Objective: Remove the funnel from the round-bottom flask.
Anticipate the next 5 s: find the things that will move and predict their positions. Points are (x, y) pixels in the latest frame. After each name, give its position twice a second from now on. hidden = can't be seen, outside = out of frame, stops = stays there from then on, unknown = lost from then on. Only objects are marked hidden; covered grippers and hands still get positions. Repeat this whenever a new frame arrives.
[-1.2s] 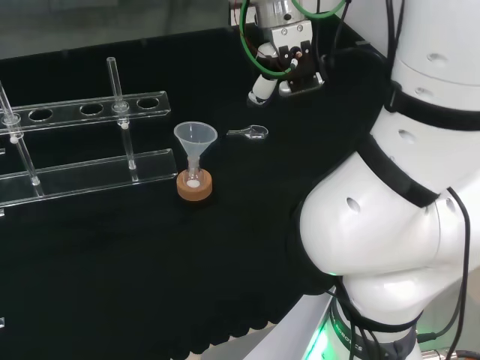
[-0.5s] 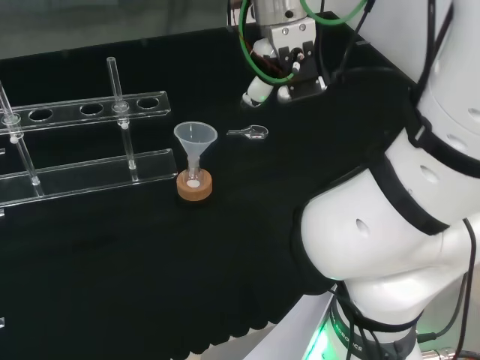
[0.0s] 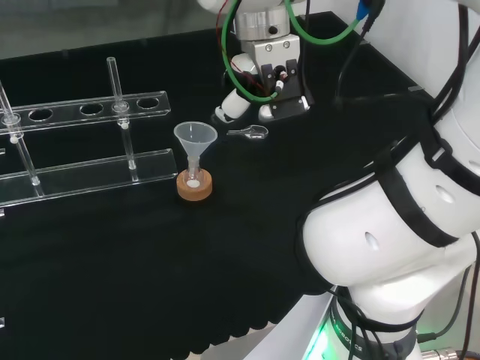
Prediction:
robot's hand: (232, 103) (205, 107) (190, 109) (186, 121) (181, 123) (181, 126) (180, 131) (180, 136) (180, 138) (193, 143) (193, 139)

